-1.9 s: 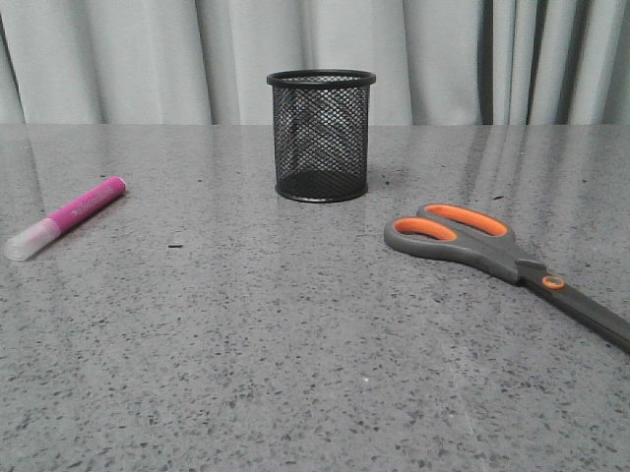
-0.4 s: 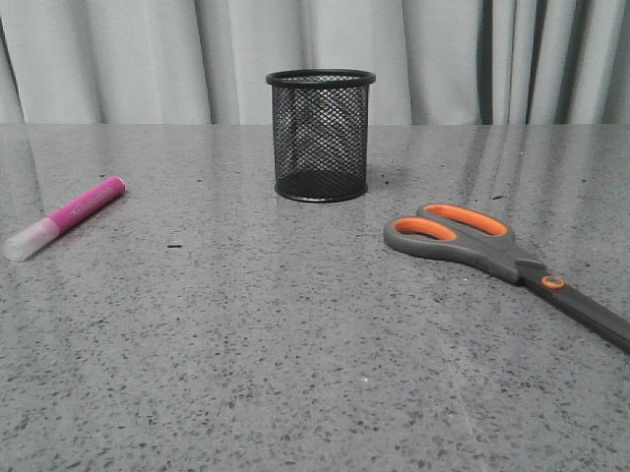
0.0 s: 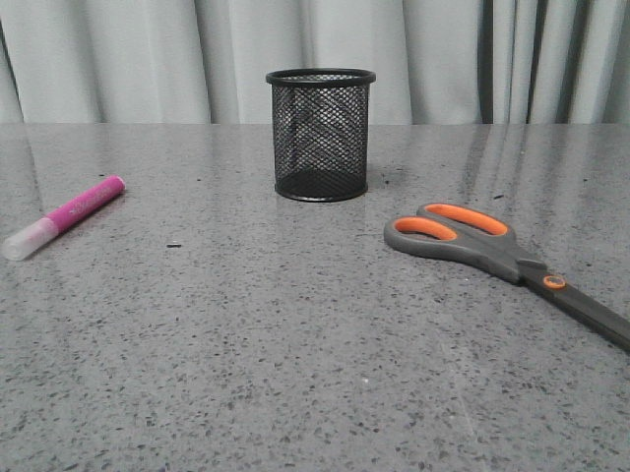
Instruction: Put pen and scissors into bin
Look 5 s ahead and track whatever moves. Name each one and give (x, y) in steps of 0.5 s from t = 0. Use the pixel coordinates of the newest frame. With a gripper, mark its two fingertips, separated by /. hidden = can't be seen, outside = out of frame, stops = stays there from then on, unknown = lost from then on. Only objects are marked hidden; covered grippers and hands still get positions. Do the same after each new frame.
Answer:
pink pen with clear cap: (65, 218) (65, 218) (65, 218) (65, 218) (64, 216) (157, 75) hidden (328, 44) (317, 89) (311, 116) (311, 116)
robot's left gripper: outside outside outside (96, 221)/(139, 216) (99, 252)/(133, 253) (203, 121)/(213, 120) outside (360, 59)/(372, 56) outside outside outside
robot's right gripper: outside outside outside outside outside outside outside outside outside outside (473, 221)/(536, 209)

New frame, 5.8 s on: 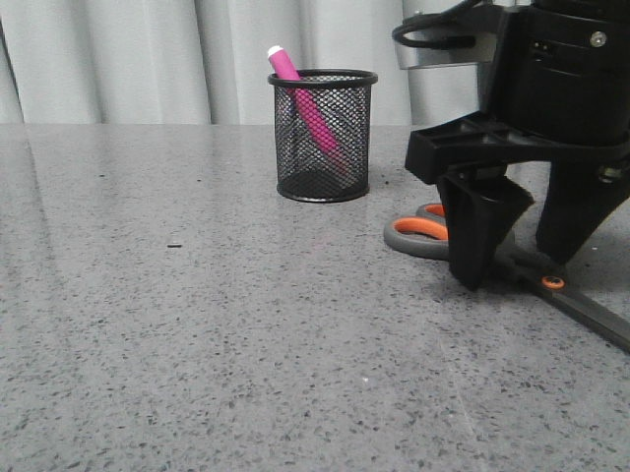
grey and orange scissors: (510, 264) (519, 202) hidden (323, 18) (318, 47) (311, 72) (305, 75) stops
robot's right gripper: (461, 318)/(530, 294) (496, 297)/(525, 286) outside (303, 17)/(325, 16) (303, 95)/(323, 93) (303, 21)/(357, 18) outside stops

